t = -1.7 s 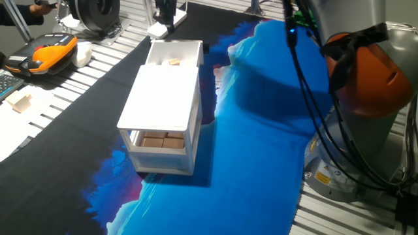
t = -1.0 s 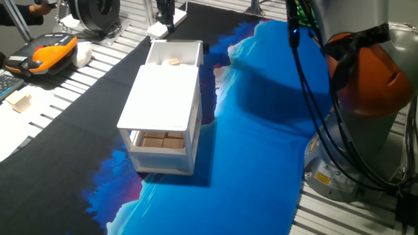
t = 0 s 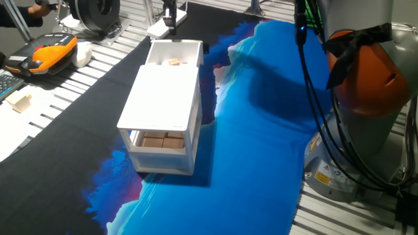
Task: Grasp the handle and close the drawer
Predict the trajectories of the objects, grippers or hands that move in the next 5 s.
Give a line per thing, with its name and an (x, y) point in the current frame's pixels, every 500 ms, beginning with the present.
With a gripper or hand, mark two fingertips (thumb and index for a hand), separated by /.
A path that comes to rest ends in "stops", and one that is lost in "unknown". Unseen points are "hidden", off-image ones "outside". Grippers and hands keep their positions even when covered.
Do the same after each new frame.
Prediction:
gripper: (172, 33)/(172, 33) (173, 34)/(173, 34) (175, 36)/(175, 36) (176, 37)/(176, 37) (176, 38)/(176, 38) stops

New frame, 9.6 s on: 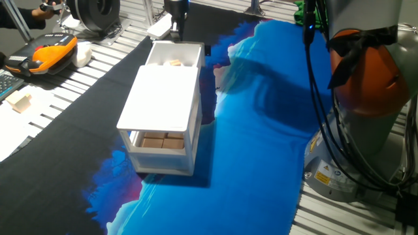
white plastic drawer: (174, 65) (174, 65) (174, 65) (173, 67) (173, 69) (173, 71) (172, 72) (172, 72) (172, 74) stops
gripper: (178, 44)/(179, 43) (178, 45)/(178, 44) (178, 43)/(178, 42) (178, 46)/(178, 45) (177, 47)/(178, 46) (177, 48)/(177, 47) (177, 49)/(177, 48) (177, 49)/(177, 48) (176, 50)/(177, 49) stops

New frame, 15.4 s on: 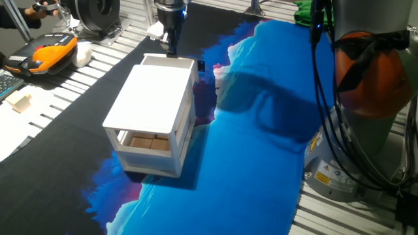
human hand: (46, 13)/(56, 13) (46, 13)/(56, 13) (45, 11)/(56, 10) (48, 7)/(56, 6) (51, 3)/(57, 2) stops
gripper: (171, 56)/(172, 54) (170, 57)/(172, 54) (170, 55)/(173, 50) (171, 47)/(174, 43) (177, 32)/(177, 32) stops

